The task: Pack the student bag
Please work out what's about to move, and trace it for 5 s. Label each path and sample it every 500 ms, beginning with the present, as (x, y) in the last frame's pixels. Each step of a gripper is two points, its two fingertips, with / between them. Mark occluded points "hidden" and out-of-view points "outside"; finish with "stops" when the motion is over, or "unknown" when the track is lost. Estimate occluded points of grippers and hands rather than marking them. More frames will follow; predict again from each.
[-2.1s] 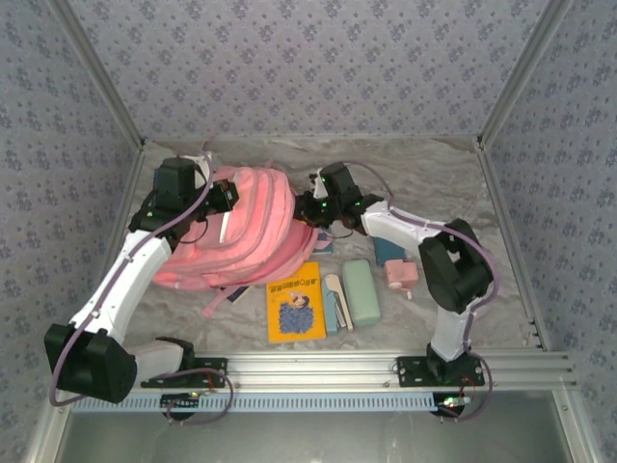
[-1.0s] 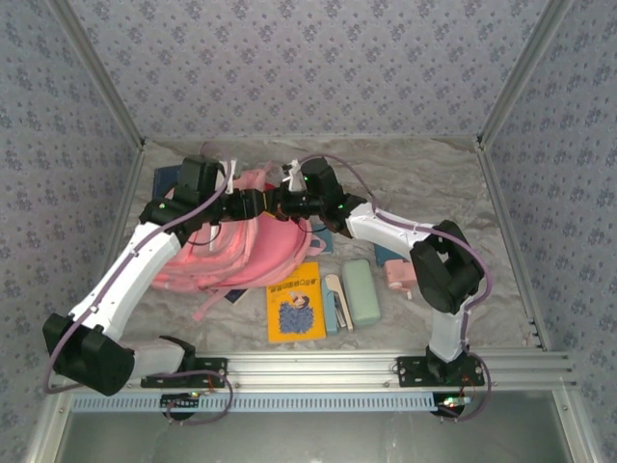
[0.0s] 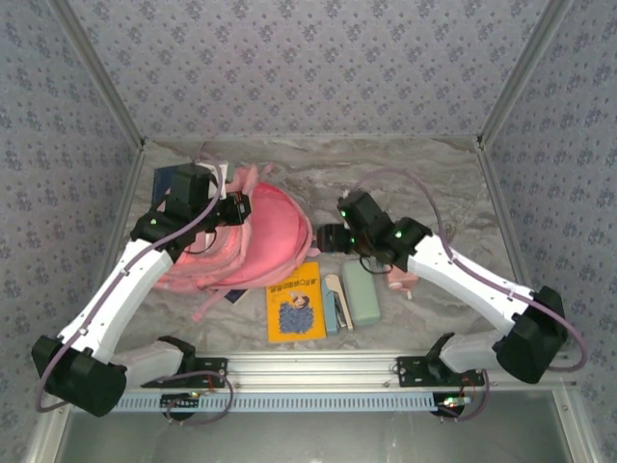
pink backpack: (233, 233) (234, 234) (234, 234) (236, 234) (239, 234) (242, 234) (255, 236) (267, 235) (264, 234) (253, 234) (247, 235)
blue and white stapler: (335, 304) (335, 304) (335, 304) (337, 297) (342, 280) (346, 262) (286, 231) hidden hidden hidden hidden
thin navy booklet: (234, 267) (234, 267) (234, 267) (235, 268) (237, 271) (239, 273) (246, 276) stops
robot's left gripper: (249, 203)/(249, 203) (250, 207)/(250, 207) (250, 208)/(250, 208) (250, 207)/(250, 207) (251, 207)/(251, 207) (260, 195)/(260, 195) (270, 192)/(270, 192) (276, 180)/(276, 180) (271, 174)/(271, 174) (255, 174)/(255, 174) (255, 191)/(255, 191)
robot's right gripper: (322, 238)/(347, 238) (334, 300)/(348, 296) (340, 305)/(348, 303) (338, 305)/(346, 303) (343, 303)/(344, 303) (355, 268)/(357, 268) (290, 220)/(291, 220) (255, 230)/(256, 230) (237, 229)/(254, 237) (277, 219)/(297, 222) (397, 247)/(417, 264)

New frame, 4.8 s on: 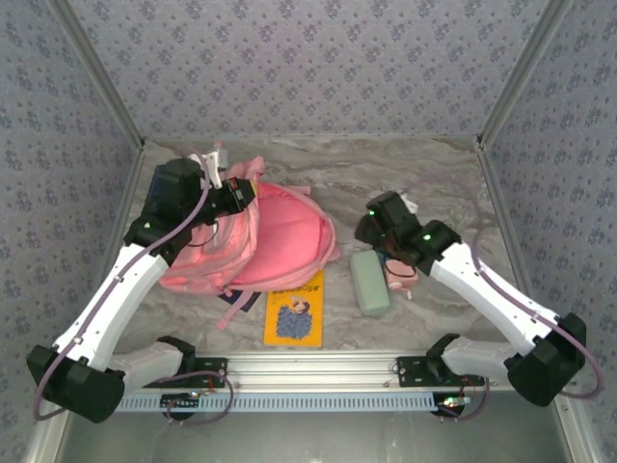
pink backpack: (247, 234) (247, 235) (248, 236) (249, 237) (252, 238) (263, 244) (272, 247) (275, 242) (276, 236) (271, 236) (258, 240)
pink pencil sharpener: (401, 276) (400, 275) (400, 274) (395, 270) (389, 255) (348, 240) hidden hidden hidden hidden hidden
robot's left gripper: (253, 186)/(253, 186) (258, 193)/(258, 193) (260, 196)/(260, 196) (261, 197)/(261, 197) (264, 198)/(264, 198) (274, 194)/(274, 194) (279, 199)/(279, 199) (281, 176)/(281, 176) (276, 171)/(276, 171) (262, 174)/(262, 174) (262, 189)/(262, 189)
robot's right gripper: (364, 230)/(385, 240) (406, 271)/(425, 297) (397, 256)/(410, 283) (396, 256)/(405, 274) (410, 240)/(424, 258) (335, 223)/(354, 228) (275, 237)/(293, 240) (229, 247)/(245, 254) (227, 251)/(255, 255) (275, 235)/(307, 231) (337, 241)/(372, 235)

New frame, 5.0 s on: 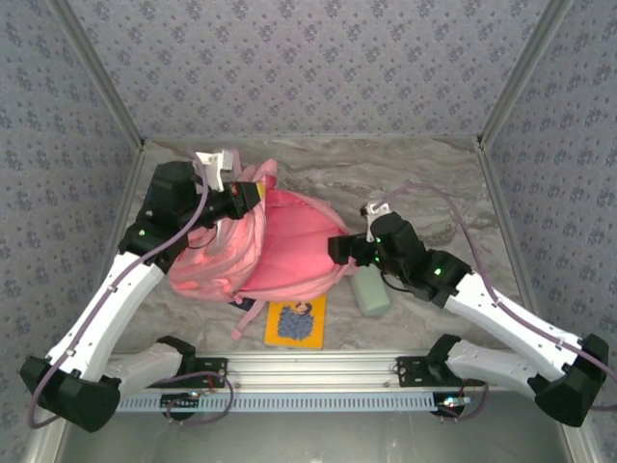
pink backpack: (258, 240) (256, 244) (255, 244) (255, 244) (256, 244) (262, 246) (274, 251) (276, 249) (269, 244) (263, 239) (262, 241)
mint green case: (367, 284) (367, 284) (367, 284) (368, 283) (373, 270) (354, 246) (301, 247) (271, 237) (263, 235) (255, 232) hidden
robot's left gripper: (261, 187)/(261, 187) (263, 200)/(263, 200) (264, 202)/(264, 202) (264, 202)/(264, 202) (267, 202)/(267, 202) (280, 197)/(280, 197) (284, 194)/(284, 194) (284, 191)/(284, 191) (282, 189)/(282, 189) (260, 180)/(260, 180) (285, 194)/(285, 194)
robot's right gripper: (333, 239)/(368, 233) (356, 281)/(391, 273) (352, 297)/(385, 288) (352, 300)/(380, 292) (365, 288)/(392, 284) (338, 259)/(364, 254) (285, 263)/(309, 262) (255, 240)/(285, 249) (263, 234)/(295, 242) (309, 233)/(341, 233) (389, 226)/(418, 240)

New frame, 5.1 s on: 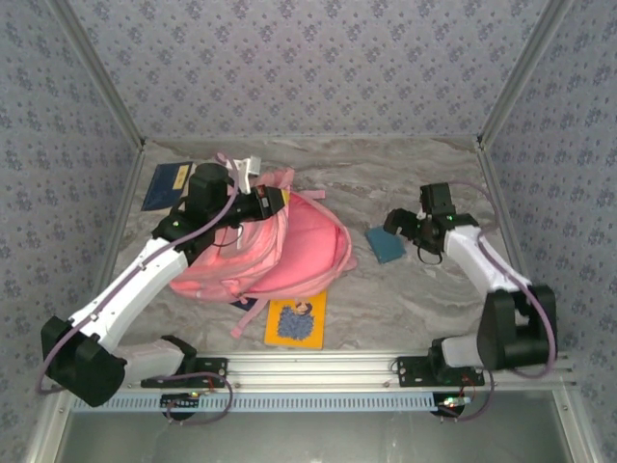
pink backpack: (262, 241) (263, 242) (263, 242) (263, 242) (263, 242) (263, 242) (262, 241) (260, 242) (259, 245) (271, 232) (301, 206)
small teal wallet: (385, 244) (385, 244) (374, 247) (362, 249) (353, 249) (361, 244) (377, 227) (353, 224) (308, 238) (290, 234) hidden
robot's left gripper: (286, 195)/(286, 195) (289, 201)/(289, 201) (290, 202)/(290, 202) (291, 203)/(291, 203) (291, 204)/(291, 204) (291, 204)/(291, 204) (288, 198)/(288, 198) (270, 195)/(270, 195) (269, 198)/(269, 198) (276, 180)/(276, 180) (315, 125)/(315, 125)
robot's right gripper: (390, 226)/(419, 240) (374, 227)/(400, 239) (368, 230)/(385, 241) (359, 240)/(371, 248) (359, 242)/(366, 247) (359, 249)/(360, 249) (391, 231)/(392, 231) (356, 222)/(357, 222) (315, 244)/(315, 244) (291, 236)/(292, 236) (294, 213)/(295, 213)

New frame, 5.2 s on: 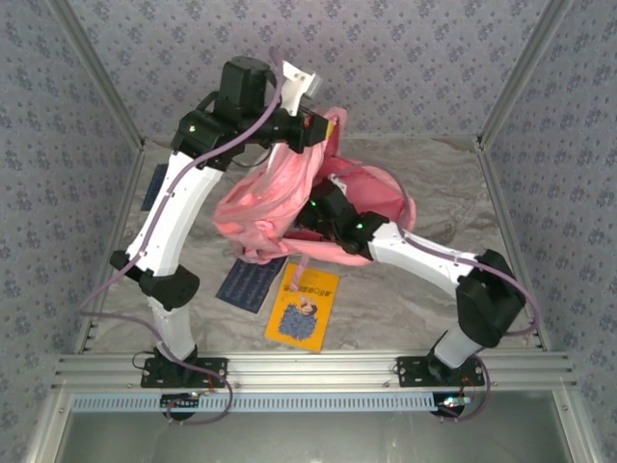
pink backpack: (313, 199) (322, 224) (328, 232) (330, 219) (325, 182) (320, 170) (315, 181) (310, 191) (310, 189) stops
mint green case: hidden (317, 218) (318, 219) (319, 215) (315, 192) hidden hidden hidden hidden hidden hidden
robot's left gripper: (330, 125)/(330, 125) (348, 175)/(348, 175) (343, 172)/(343, 172) (348, 155)/(348, 155) (305, 109)/(305, 109) (280, 80)/(280, 80) (318, 105)/(320, 105) (311, 143)/(323, 142) (298, 232)/(309, 228) (299, 244)/(304, 242) (299, 248)/(301, 247)
robot's right gripper: (305, 211)/(306, 212) (338, 229)/(339, 229) (333, 214)/(334, 215) (305, 186)/(318, 202) (299, 176)/(325, 186) (326, 200)/(353, 201) (343, 229)/(371, 230) (348, 250)/(374, 252) (352, 259)/(375, 265) (347, 255)/(364, 264) (342, 249)/(358, 258)

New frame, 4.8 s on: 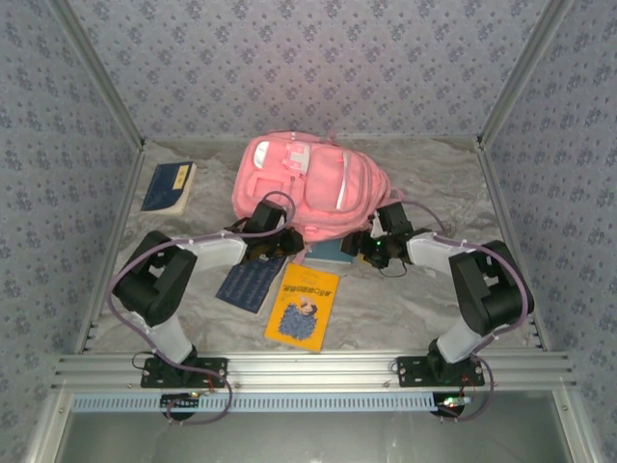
teal and white book: (327, 246) (326, 245) (324, 243) (326, 242) (342, 242) (342, 232) (338, 226) (327, 223) (324, 223) (328, 226) (307, 211)
robot's left gripper: (298, 245)/(302, 244) (301, 246)/(302, 246) (303, 244)/(303, 244) (300, 244)/(303, 243) (281, 240)/(297, 235) (288, 238)/(310, 232) (309, 231)/(334, 253) (320, 226)/(338, 259) (324, 220)/(334, 239) (326, 227)/(328, 229) (301, 211)/(304, 212)
robot's right gripper: (343, 249)/(359, 257) (338, 244)/(349, 253) (336, 243)/(341, 249) (337, 245)/(337, 246) (360, 247)/(360, 248) (362, 238)/(363, 239) (359, 230)/(360, 231) (346, 228)/(347, 229) (343, 226)/(344, 227) (340, 218)/(348, 230) (371, 216)/(386, 230)

